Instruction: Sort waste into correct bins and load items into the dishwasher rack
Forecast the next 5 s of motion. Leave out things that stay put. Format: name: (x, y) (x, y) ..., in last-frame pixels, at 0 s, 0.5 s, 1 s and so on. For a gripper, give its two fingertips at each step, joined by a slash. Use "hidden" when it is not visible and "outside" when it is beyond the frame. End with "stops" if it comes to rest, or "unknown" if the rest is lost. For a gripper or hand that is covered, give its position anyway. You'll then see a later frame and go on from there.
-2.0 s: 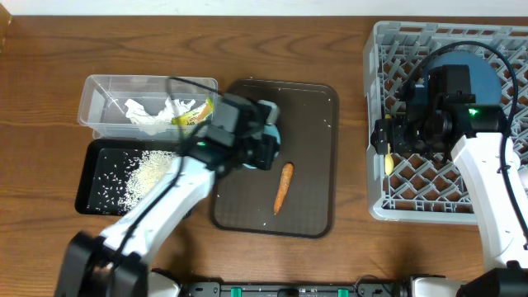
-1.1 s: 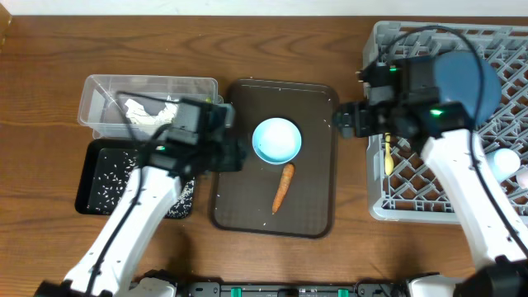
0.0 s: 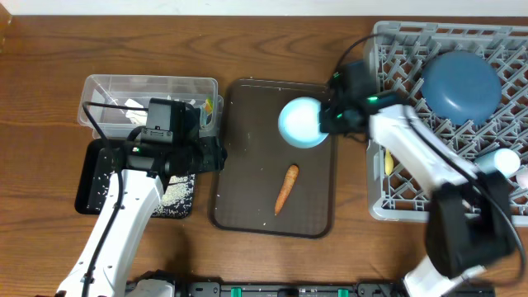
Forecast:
light blue bowl: (303, 122) (416, 64) hidden hidden hidden hidden hidden hidden (525, 118) stops
orange carrot: (286, 188) (286, 188) (286, 188) (286, 188) (286, 188) (286, 188) (286, 188) (286, 188) (286, 188) (286, 189) (263, 184)
robot's left gripper: (204, 157)/(226, 154) (204, 157)/(226, 154) (204, 157)/(226, 154) (204, 157)/(226, 154) (204, 157)/(226, 154) (204, 157)/(226, 154) (204, 155)/(226, 152) (228, 155)/(251, 157) (279, 174)/(301, 184) (287, 189)/(298, 195) (273, 182)/(278, 184)
robot's right gripper: (327, 120)/(327, 120) (472, 62)/(472, 62) outside outside outside (526, 101)/outside (476, 99)/(521, 99) (383, 120)/(418, 121) (377, 121)/(411, 121) stops

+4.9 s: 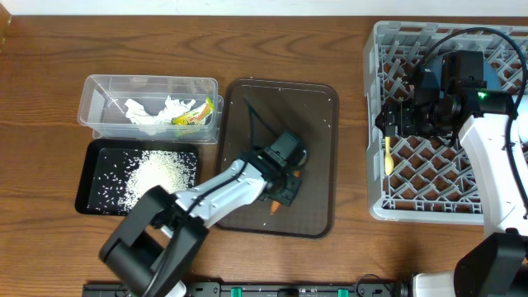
orange carrot: (285, 191) (203, 163) (125, 172) (127, 176) (130, 181) (130, 183) (130, 183) (130, 183) hidden hidden hidden
robot's left gripper: (284, 189)/(289, 192) (204, 158)/(210, 158) (121, 170)/(127, 165) (119, 185)/(126, 178) (117, 191)/(130, 178) (157, 149)/(188, 137) (164, 174)/(201, 169) (152, 170)/(191, 165) (146, 177)/(188, 175) stops
robot's right gripper: (377, 122)/(411, 123) (377, 122)/(411, 123) (378, 123)/(411, 123) (378, 123)/(411, 124) (378, 123)/(411, 124) (372, 116)/(409, 117) (396, 137)/(434, 149) (406, 146)/(449, 154) (415, 165)/(466, 168) (408, 179)/(458, 182) (398, 189)/(445, 190)

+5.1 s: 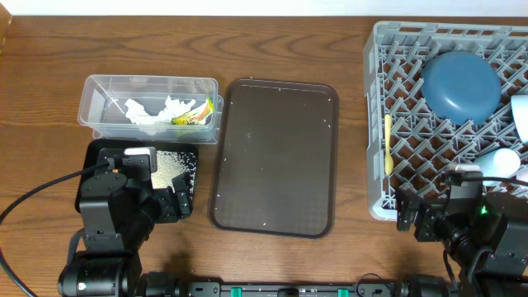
robot's left gripper: (146, 178)/(188, 175) (146, 178)/(188, 176) (146, 178)/(188, 176) (146, 178)/(188, 176) (146, 178)/(188, 176) (146, 178)/(188, 176) (146, 178)/(188, 176) (146, 186)/(187, 184) (155, 171)/(195, 172) stops
robot's right gripper: (397, 191)/(445, 190) (392, 183)/(440, 178) (390, 165)/(440, 159) (386, 170)/(432, 167) stops

